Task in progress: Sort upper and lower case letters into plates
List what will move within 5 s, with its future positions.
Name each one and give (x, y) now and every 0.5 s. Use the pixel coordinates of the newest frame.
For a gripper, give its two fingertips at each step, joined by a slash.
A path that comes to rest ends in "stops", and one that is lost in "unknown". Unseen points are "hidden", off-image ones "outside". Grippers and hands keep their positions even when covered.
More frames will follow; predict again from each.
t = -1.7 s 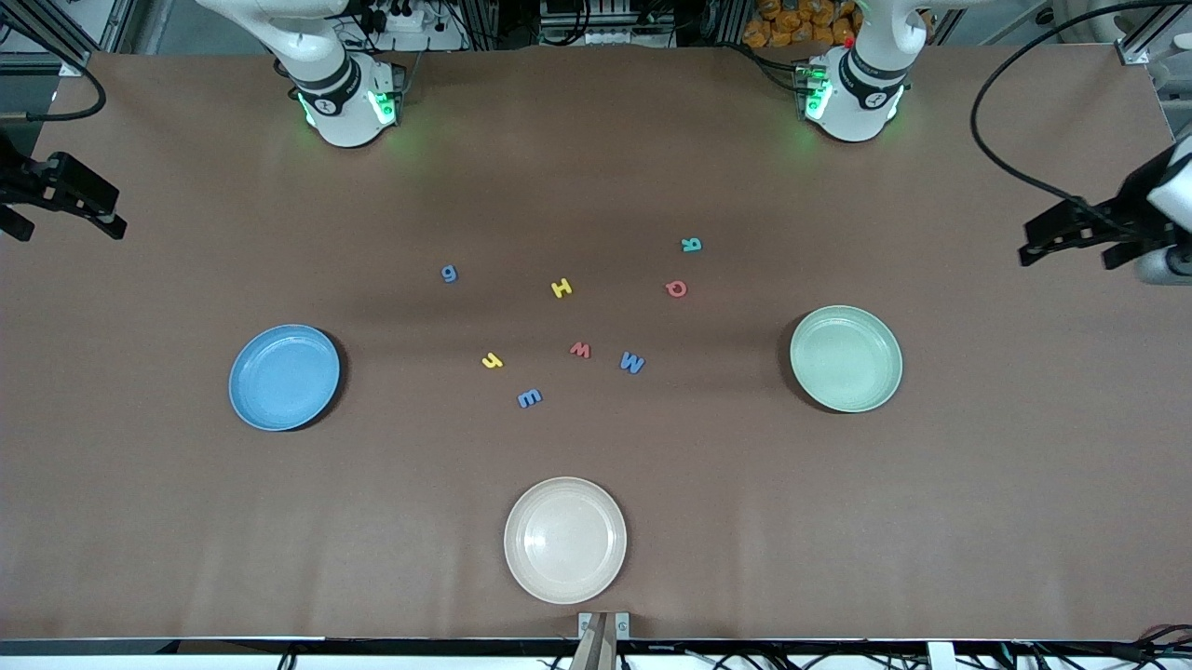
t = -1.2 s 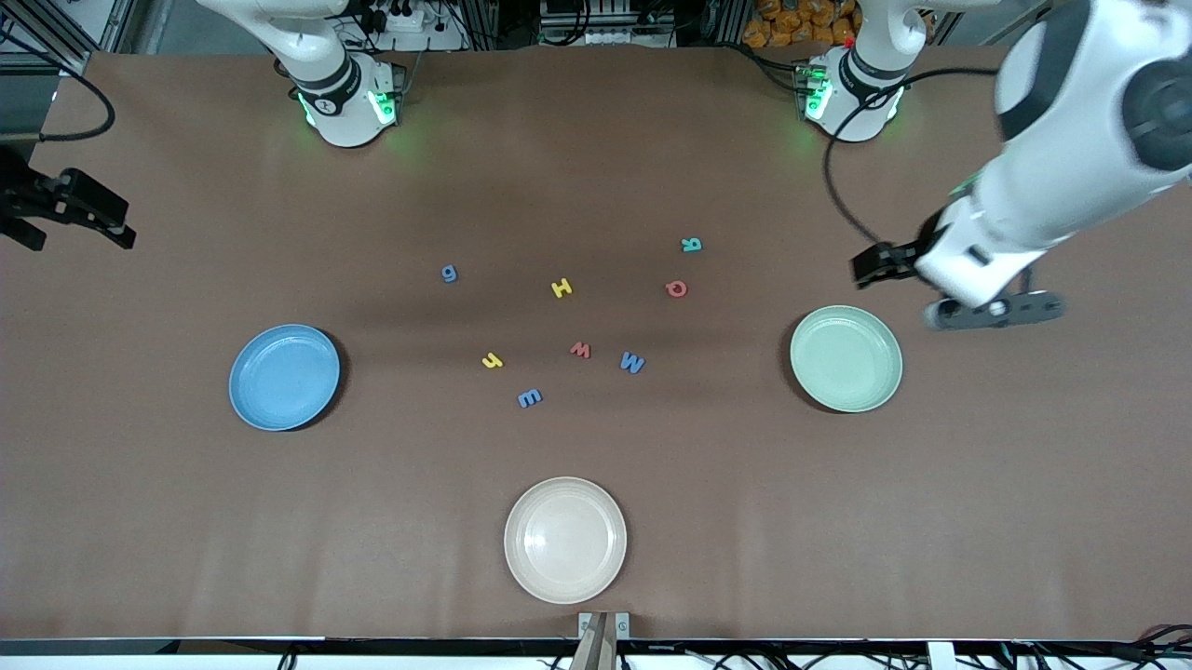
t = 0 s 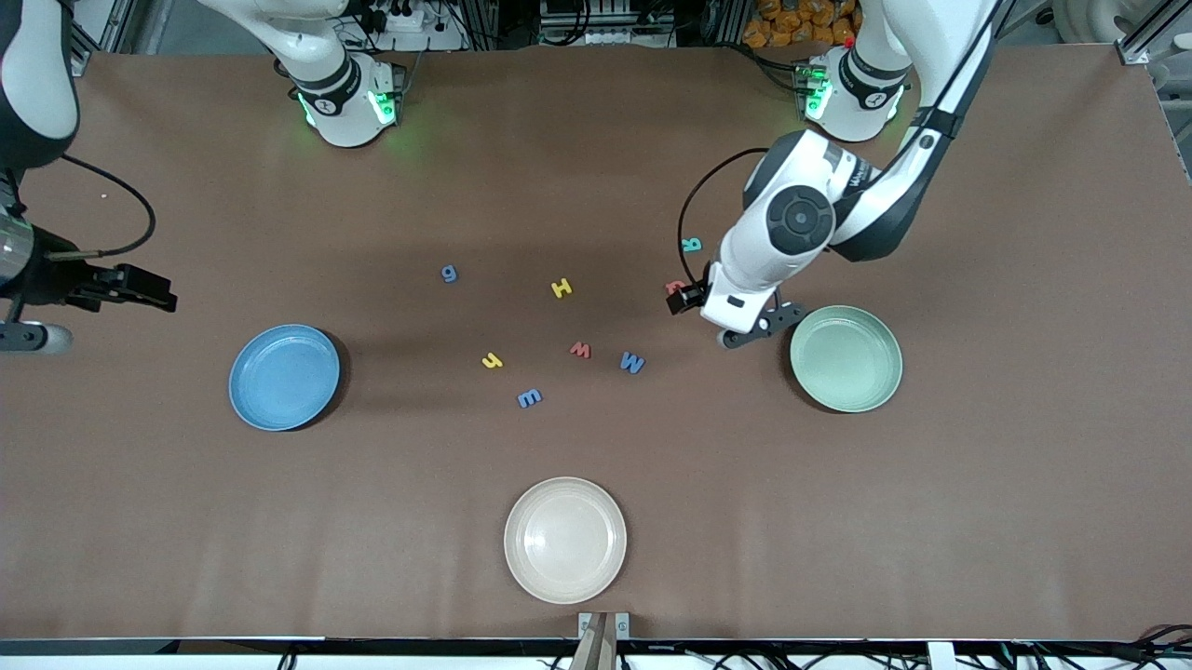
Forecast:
robot's left gripper: (683, 309)/(731, 289) (662, 305)/(705, 286) (666, 279)/(709, 262) (672, 267)/(713, 249) (671, 257)/(712, 239) (669, 256)/(710, 239) (669, 258)/(709, 241) (669, 259)/(709, 243) (666, 259)/(706, 243) (667, 260)/(705, 245) (676, 262)/(699, 253)
robot's right gripper: (103, 305)/(172, 305) (178, 320)/(243, 313) (205, 328)/(269, 319) (249, 336)/(311, 325) (369, 356)/(429, 349) (421, 369)/(475, 351) (450, 364)/(496, 342) (467, 365)/(510, 342) stops

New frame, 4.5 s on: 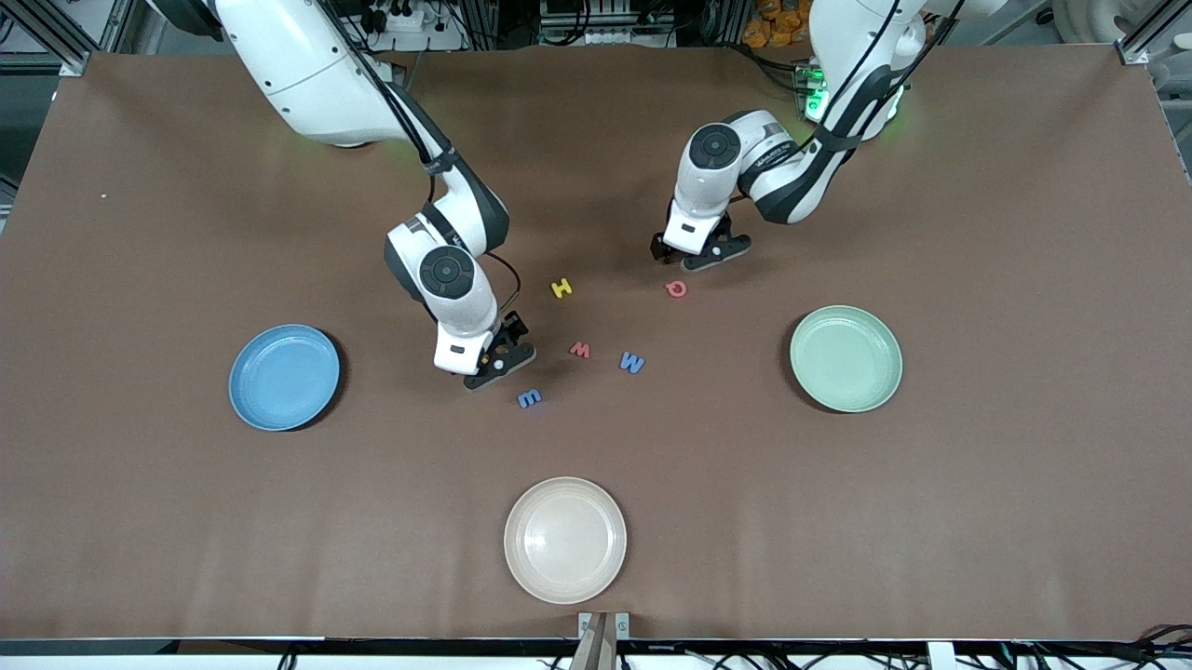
robot's left gripper: (667, 260)/(705, 245) (676, 262)/(699, 253) (675, 262)/(700, 252) (672, 259)/(696, 249) (674, 258)/(692, 250) (674, 258)/(691, 251) (685, 262)/(702, 255) (720, 267)/(739, 262) (812, 289)/(834, 288) (848, 302)/(870, 304) (865, 319)/(886, 323)
robot's right gripper: (471, 368)/(512, 344) (472, 374)/(512, 349) (472, 379)/(511, 354) (481, 376)/(496, 366) (486, 373)/(491, 370) (466, 374)/(470, 372) (368, 402)/(373, 401) (290, 385)/(296, 384) (269, 376)/(291, 374) (246, 380)/(302, 375) (287, 386)/(343, 384)

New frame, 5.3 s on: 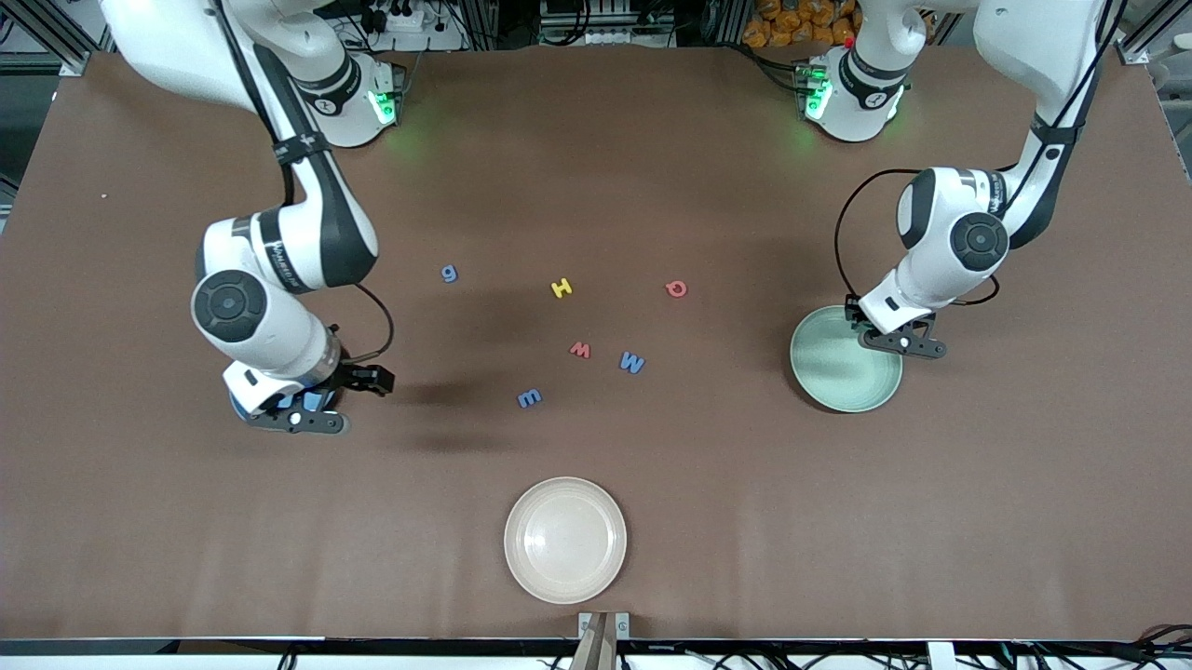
robot's left gripper: (857, 326)/(877, 329) (847, 336)/(880, 342) (838, 336)/(885, 343) (767, 326)/(812, 321) (697, 306)/(738, 288) (674, 308)/(709, 282) (668, 314)/(697, 284) (656, 309)/(683, 281) (665, 307)/(694, 279) (665, 304)/(691, 278) (667, 302)/(685, 284)
robot's right gripper: (325, 386)/(380, 390) (355, 392)/(409, 403) (382, 397)/(431, 419) (437, 387)/(476, 420) (475, 385)/(503, 425) (510, 381)/(538, 419) stops

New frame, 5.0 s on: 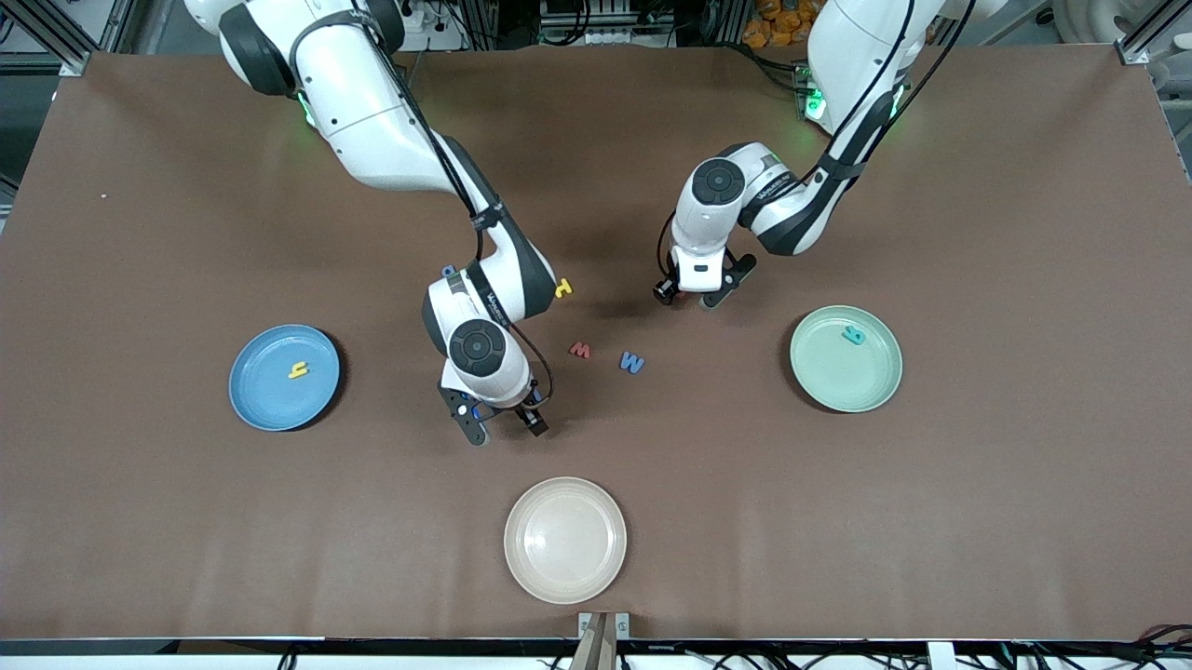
robot's left gripper: (667, 302)/(685, 284) (669, 300)/(681, 288) (678, 303)/(690, 291) (706, 304)/(720, 293) (761, 298)/(778, 290) (834, 311)/(854, 309) (821, 330)/(841, 328) (813, 341)/(836, 340) (796, 341)/(843, 338) (730, 332)/(775, 318) (673, 333)/(708, 304)
robot's right gripper: (510, 382)/(536, 421) (526, 392)/(536, 408) (530, 396)/(538, 407) (452, 416)/(462, 427) (330, 414)/(342, 422) (279, 391)/(292, 398) (261, 381)/(293, 396) (282, 375)/(329, 396) (335, 360)/(385, 374) (371, 344)/(425, 349) (416, 330)/(468, 323)

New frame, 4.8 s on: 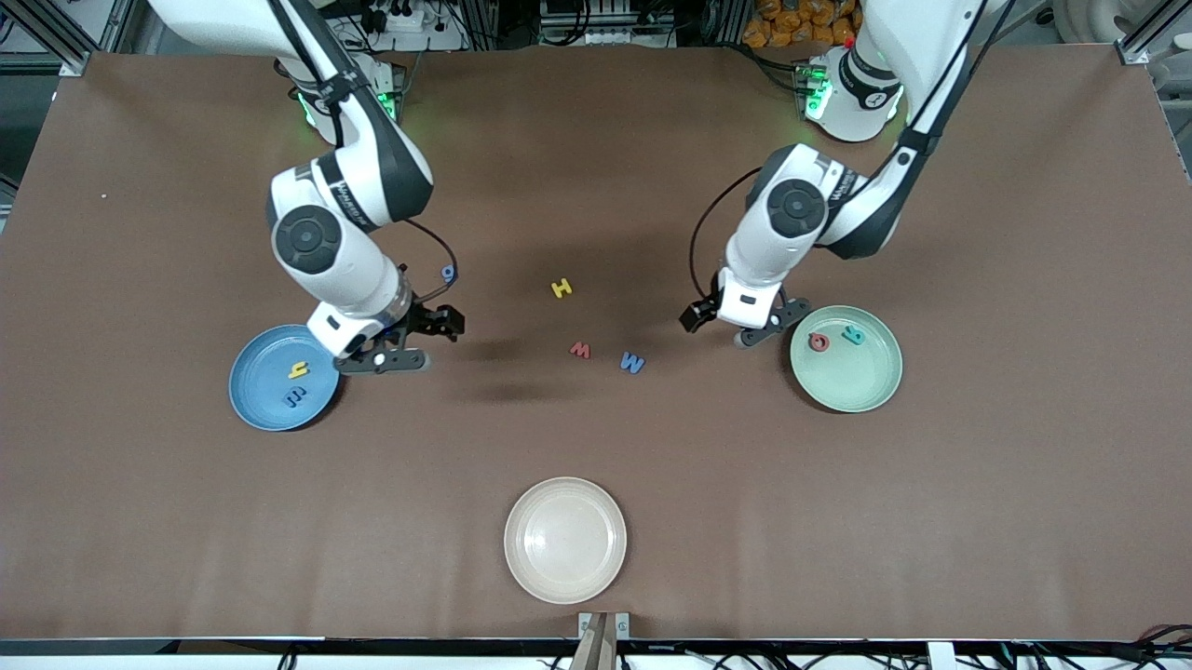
robot's left gripper: (694, 329)/(734, 306) (662, 345)/(691, 309) (659, 352)/(686, 313) (658, 357)/(685, 317) (651, 366)/(678, 326) (642, 362)/(670, 322) (635, 367)/(662, 327) (633, 383)/(659, 344) (623, 375)/(648, 336) (622, 383)/(647, 345) (623, 380)/(644, 348)
robot's right gripper: (398, 339)/(452, 336) (430, 314)/(479, 304) (434, 298)/(481, 287) (435, 289)/(481, 277) (432, 289)/(477, 277) (431, 289)/(475, 277) (421, 287)/(464, 274) (421, 282)/(464, 268) (424, 280)/(467, 266) (426, 280)/(466, 266) (438, 274)/(456, 269)

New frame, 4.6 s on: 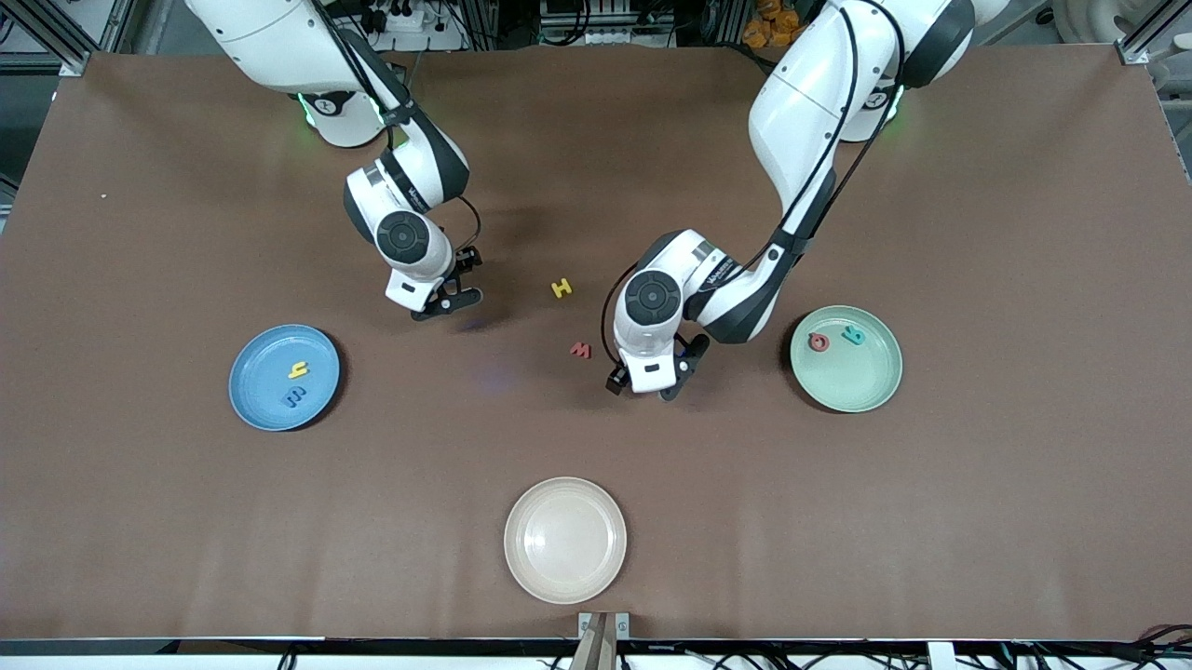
robot's left gripper: (622, 383)/(647, 345) (624, 379)/(643, 350) (626, 377)/(639, 357) (627, 376)/(638, 359) (636, 370)/(647, 354) (640, 371)/(649, 356) (642, 373)/(652, 358) (680, 361)/(694, 348) (743, 343)/(762, 336) (811, 351)/(831, 350) (817, 362)/(842, 363)
robot's right gripper: (427, 279)/(466, 266) (440, 274)/(454, 269) (441, 276)/(454, 272) (420, 295)/(433, 291) (331, 342)/(345, 337) (253, 382)/(267, 376) (239, 389)/(268, 378) (216, 407)/(267, 388) (245, 416)/(297, 399) (338, 419)/(389, 396) (421, 414)/(469, 385)

